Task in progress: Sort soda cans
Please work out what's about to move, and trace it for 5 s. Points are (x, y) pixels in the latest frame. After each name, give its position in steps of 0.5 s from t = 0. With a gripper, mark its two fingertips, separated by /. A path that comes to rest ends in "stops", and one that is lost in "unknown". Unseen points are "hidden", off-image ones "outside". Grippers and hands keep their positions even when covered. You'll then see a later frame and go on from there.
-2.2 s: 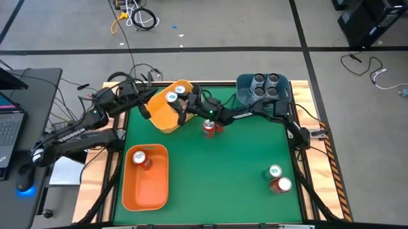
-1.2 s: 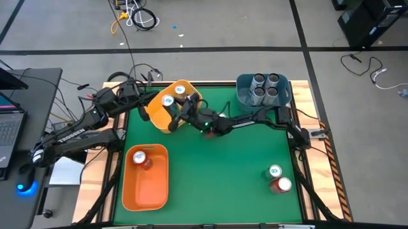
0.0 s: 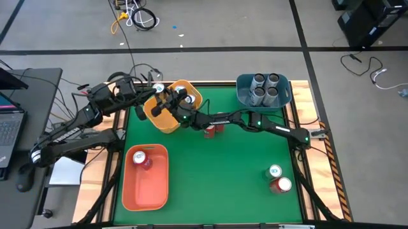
silver-topped green soda can: (161, 94) (162, 94) (162, 96) (159, 101) (161, 101) (174, 113) (189, 130) (199, 143) (199, 145) (198, 147) (202, 148)
robot's left gripper: (156, 90)/(156, 90) (157, 91)/(157, 91) (157, 91)/(157, 91) (157, 92)/(157, 92) (150, 91)/(150, 91) (147, 93)/(147, 93) (160, 103)/(160, 103) (182, 125)/(182, 125) (195, 137)/(195, 137) stops
robot's right gripper: (155, 89)/(163, 85) (159, 89)/(166, 85) (156, 91)/(165, 86) (153, 100)/(159, 94) (155, 90)/(161, 82) (175, 113)/(176, 102) (189, 135)/(189, 125) (197, 144)/(198, 134) (195, 149)/(196, 140) stops

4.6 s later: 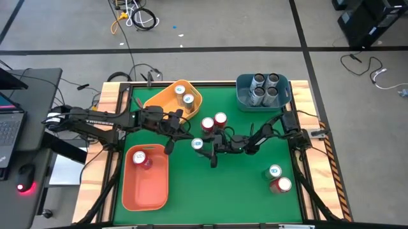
silver-topped green soda can: (198, 148) (203, 148) (203, 148) (203, 148) (203, 148) (203, 148) (203, 148) (201, 145) (199, 141) (192, 132) (173, 105)
robot's left gripper: (194, 138)/(194, 138) (194, 137)/(194, 141) (203, 139)/(201, 152) (205, 138)/(204, 154) (204, 136)/(203, 153) (203, 136)/(203, 153) (203, 137)/(204, 153) (206, 135)/(207, 151) (205, 139)/(206, 148) (197, 125)/(198, 135) (172, 96)/(177, 104)

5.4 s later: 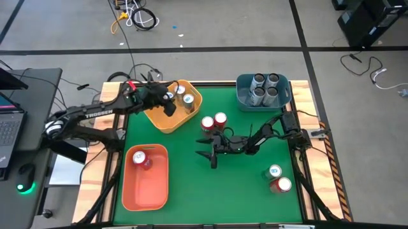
red soda can: (207, 127) (207, 127) (207, 127) (207, 127) (207, 127) (207, 127) (207, 127) (207, 127) (206, 128) (200, 131) (172, 136)
robot's left gripper: (168, 92)/(174, 98) (168, 94)/(174, 99) (165, 92)/(172, 98) (163, 91)/(174, 100) (163, 91)/(174, 101) (168, 93)/(175, 105) (184, 115)/(185, 125) (182, 110)/(183, 119) (167, 109)/(168, 118) (166, 105)/(168, 115) (153, 97)/(155, 103)
robot's right gripper: (195, 151)/(196, 141) (195, 150)/(196, 141) (195, 150)/(196, 141) (195, 150)/(196, 141) (195, 150)/(196, 141) (196, 150)/(196, 142) (212, 136)/(214, 126) (208, 130)/(211, 116) (205, 132)/(207, 117) (200, 136)/(201, 124) (172, 142)/(170, 128)

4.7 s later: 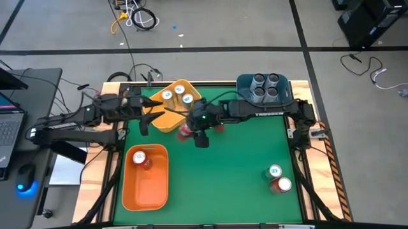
orange plastic bin: (145, 177) (145, 177) (145, 177) (152, 175) (159, 172) (166, 168) (171, 165) stops
red soda can: (142, 160) (142, 160) (142, 160) (148, 157) (154, 155) (160, 152) (163, 150) stops
red soda can: (186, 131) (163, 139) (159, 150) (165, 150) (171, 151) (175, 148) (177, 147) stops
robot's left gripper: (163, 103)/(165, 112) (150, 97)/(151, 100) (149, 100)/(149, 100) (149, 100)/(149, 100) (150, 100)/(150, 100) (151, 102)/(151, 102) (151, 102)/(151, 102) (151, 102)/(151, 103) (151, 103)/(151, 103) (161, 110)/(161, 110) (162, 111)/(162, 111)
robot's right gripper: (188, 135)/(188, 122) (165, 145)/(162, 131) (161, 154)/(158, 141) (162, 157)/(159, 145) (173, 158)/(169, 146) (180, 152)/(177, 140) (178, 153)/(175, 138) (176, 150)/(172, 135) (200, 116)/(201, 106) (219, 107)/(219, 105) (218, 121)/(220, 111)

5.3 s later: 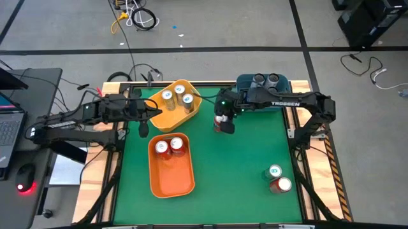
orange plastic bin: (171, 165) (171, 165) (171, 165) (171, 165) (171, 165) (179, 163) (191, 158) (200, 152) (204, 149) stops
red soda can: (163, 150) (163, 150) (163, 150) (163, 150) (163, 150) (170, 149) (181, 143) (190, 137) (194, 134) stops
red soda can: (178, 147) (178, 147) (178, 147) (178, 147) (178, 147) (184, 145) (195, 139) (203, 134) (207, 132) stops
red soda can: (220, 123) (218, 126) (208, 137) (205, 136) (206, 135) (205, 137) (204, 142) (198, 145) (195, 147) stops
robot's left gripper: (162, 111)/(162, 111) (162, 111)/(162, 111) (160, 125)/(160, 125) (143, 156)/(143, 156) (147, 177)/(147, 177) (160, 177)/(160, 177) (173, 170)/(173, 170) (182, 160)/(182, 160) (186, 159)/(186, 159) stops
robot's right gripper: (219, 125)/(222, 110) (217, 129)/(219, 116) (209, 142)/(208, 131) (206, 139)/(205, 126) (208, 141)/(207, 128) (207, 141)/(206, 128) (206, 148)/(205, 135) (200, 151)/(199, 138) (195, 155)/(193, 143) (192, 156)/(191, 142) (192, 154)/(191, 137)

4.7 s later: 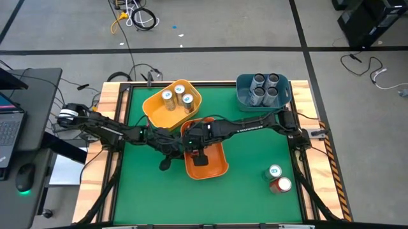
silver-topped green soda can: (272, 173) (272, 173) (272, 173) (272, 173) (272, 173) (272, 173) (270, 172) (249, 150) (222, 130) (194, 111) (182, 103)
robot's left gripper: (187, 159)/(187, 159) (187, 159)/(187, 159) (188, 158)/(188, 158) (183, 159)/(183, 159) (174, 152)/(174, 152) (171, 149)/(171, 149) (171, 149)/(171, 149) (171, 146)/(171, 146) (166, 135)/(166, 135) (163, 127)/(163, 127) (165, 120)/(165, 120)
robot's right gripper: (192, 157)/(190, 141) (199, 149)/(197, 132) (241, 158)/(245, 144) (263, 171)/(269, 157) (280, 176)/(286, 161) (274, 178)/(279, 163) (274, 177)/(277, 165) (258, 160)/(261, 151) (215, 122)/(216, 111) (195, 112)/(194, 102) (191, 105)/(191, 96)

